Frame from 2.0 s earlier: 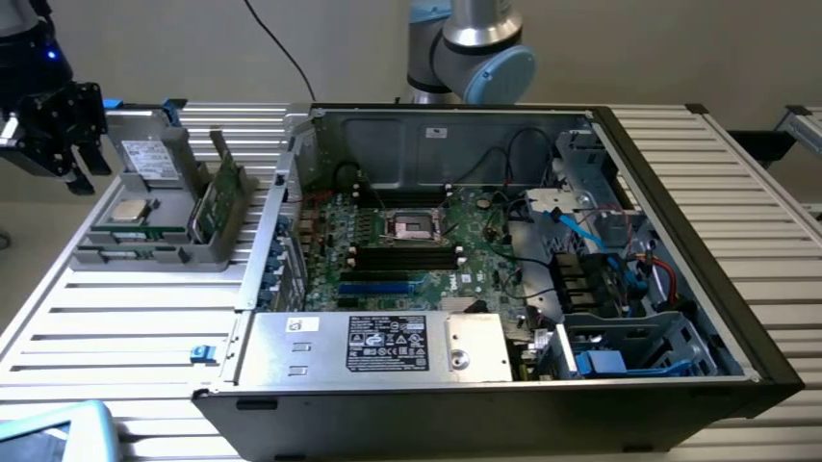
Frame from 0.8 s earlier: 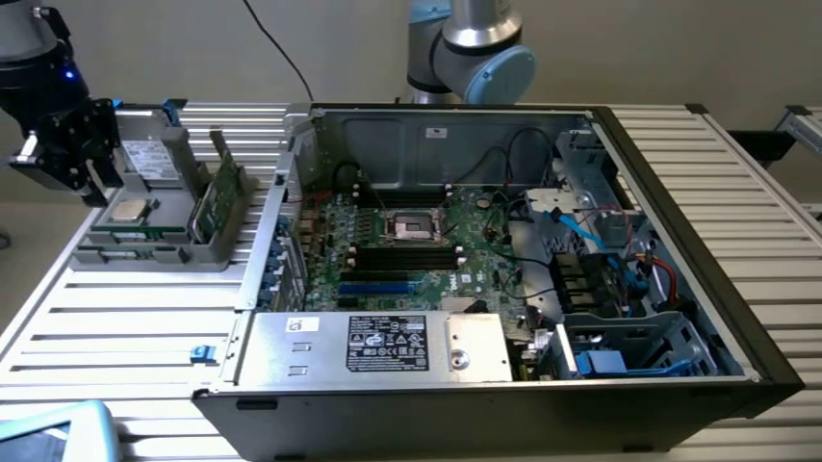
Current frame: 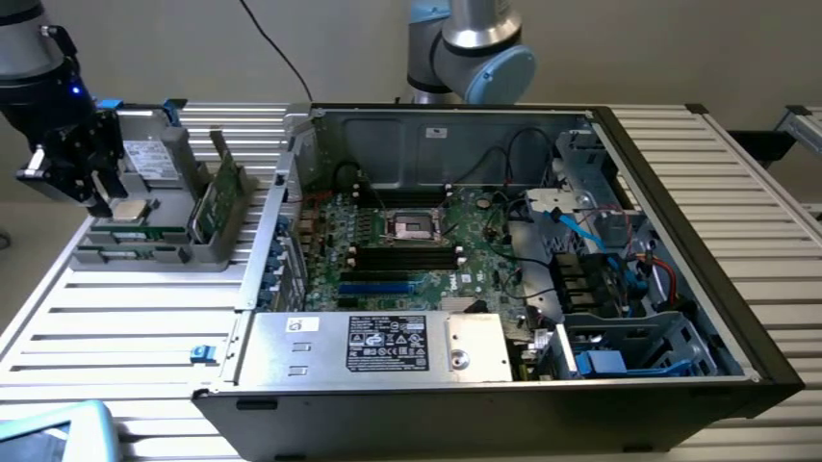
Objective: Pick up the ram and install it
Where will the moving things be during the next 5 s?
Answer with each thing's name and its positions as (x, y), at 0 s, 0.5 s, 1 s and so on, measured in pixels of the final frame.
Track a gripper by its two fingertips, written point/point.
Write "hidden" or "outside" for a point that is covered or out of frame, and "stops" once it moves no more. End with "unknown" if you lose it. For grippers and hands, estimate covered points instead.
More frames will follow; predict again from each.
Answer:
gripper: (118, 197)/(103, 215) (121, 204)/(106, 221) (125, 209)/(111, 227) (128, 214)/(115, 232) (133, 219)/(120, 237) (137, 225)/(124, 242) (140, 228)/(127, 246) (143, 232)/(130, 250) (146, 237)/(133, 255) stops

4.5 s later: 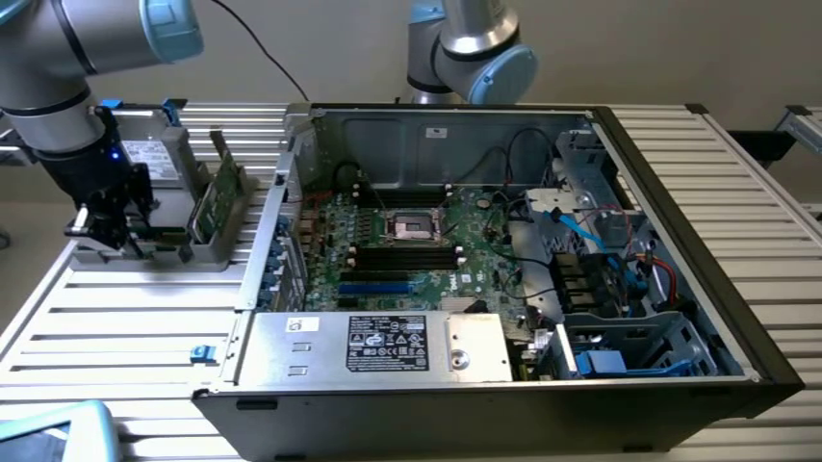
green RAM stick: (132, 254) (132, 254) (132, 254) (132, 254) (132, 254) (130, 248) (125, 239) (119, 228) (109, 216) (101, 204) (94, 192)
gripper: (147, 240)/(135, 257) (148, 241)/(136, 259) (148, 242)/(137, 259) (145, 248)/(140, 254) (143, 250)/(141, 252) (140, 247)/(139, 249) (134, 238)/(133, 240) (127, 226)/(125, 228) (118, 214)/(117, 215) (111, 202)/(110, 204) (107, 191)/(105, 192)

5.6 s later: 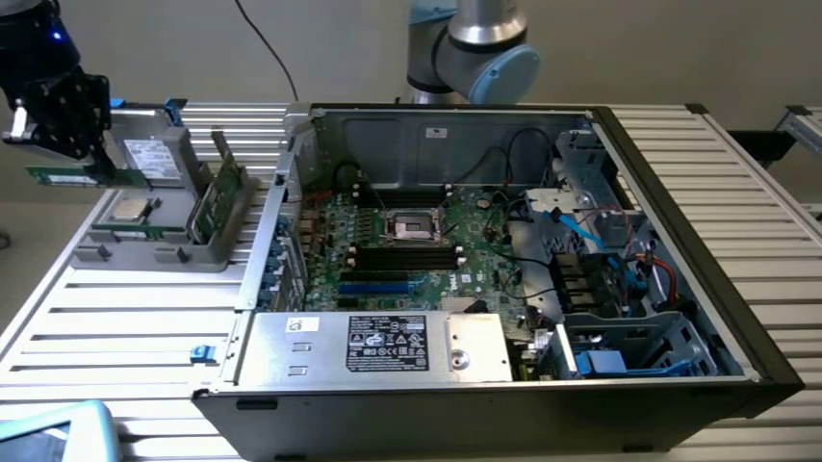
green RAM stick: (87, 177) (96, 168) (107, 160) (121, 153) (135, 145) (149, 138) (167, 132) (189, 131) (208, 131) (230, 130) (253, 130)
gripper: (105, 175)/(104, 177) (114, 165)/(112, 167) (123, 157)/(122, 159) (136, 149)/(134, 151) (150, 140)/(148, 142) (168, 133)/(167, 135) (189, 128)/(187, 130) (210, 127)/(209, 129) (232, 127)/(231, 129) (255, 126)/(254, 128) (277, 125)/(276, 127)

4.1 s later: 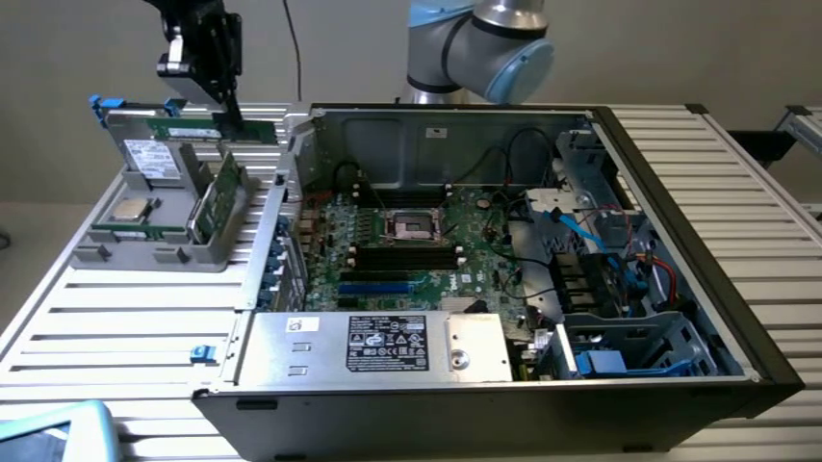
green RAM stick: (212, 131) (235, 130) (258, 130) (281, 129) (304, 128) (325, 128) (346, 128) (366, 129) (382, 131) (390, 132) (398, 132)
gripper: (237, 127)/(236, 129) (259, 126)/(258, 128) (281, 125)/(281, 127) (303, 125)/(303, 126) (325, 124)/(325, 126) (347, 124)/(346, 126) (366, 124)/(366, 126) (386, 125)/(385, 127) (405, 127)/(405, 128) (411, 127)/(411, 129) (418, 127)/(418, 128)

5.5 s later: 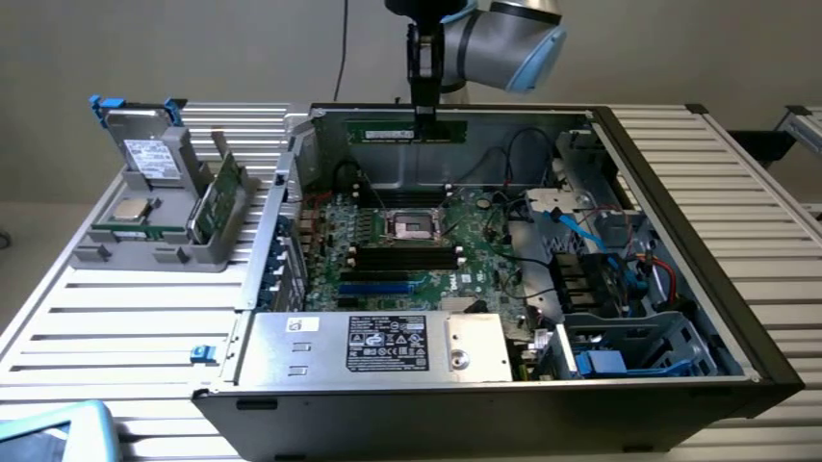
green RAM stick: (406, 132) (406, 132) (406, 132) (407, 133) (407, 140) (407, 146) (407, 153) (405, 161) (403, 167) (402, 173) (401, 179)
gripper: (425, 127)/(425, 129) (425, 127)/(425, 129) (425, 127)/(425, 129) (426, 129)/(426, 131) (425, 135)/(425, 137) (425, 142)/(425, 143) (424, 149)/(424, 151) (423, 157)/(423, 159) (421, 165)/(421, 167) (419, 169)/(420, 171) (419, 175)/(420, 177)

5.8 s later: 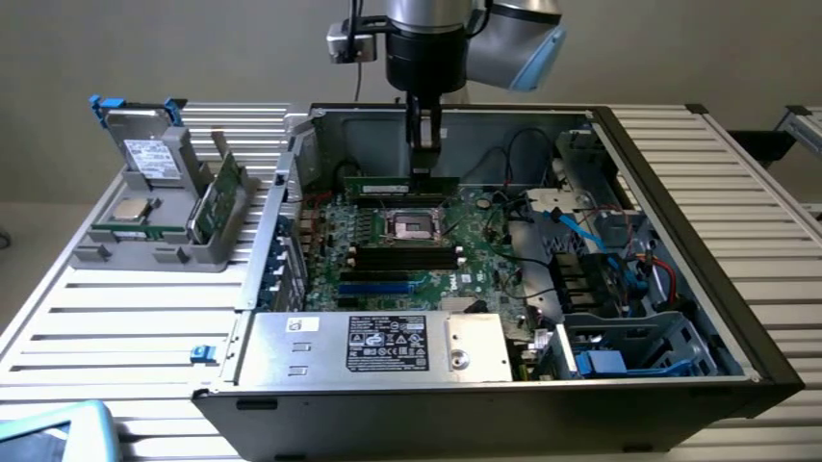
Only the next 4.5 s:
green RAM stick: (401, 187) (404, 193) (406, 199) (407, 204) (407, 210) (407, 215) (407, 220) (407, 227) (406, 235) (406, 236)
gripper: (420, 183)/(420, 184) (422, 189)/(422, 191) (425, 195)/(425, 197) (424, 201)/(424, 203) (424, 207)/(424, 209) (424, 212)/(424, 214) (423, 217)/(424, 219) (423, 223)/(423, 225) (423, 231)/(423, 233) (423, 231)/(423, 233)

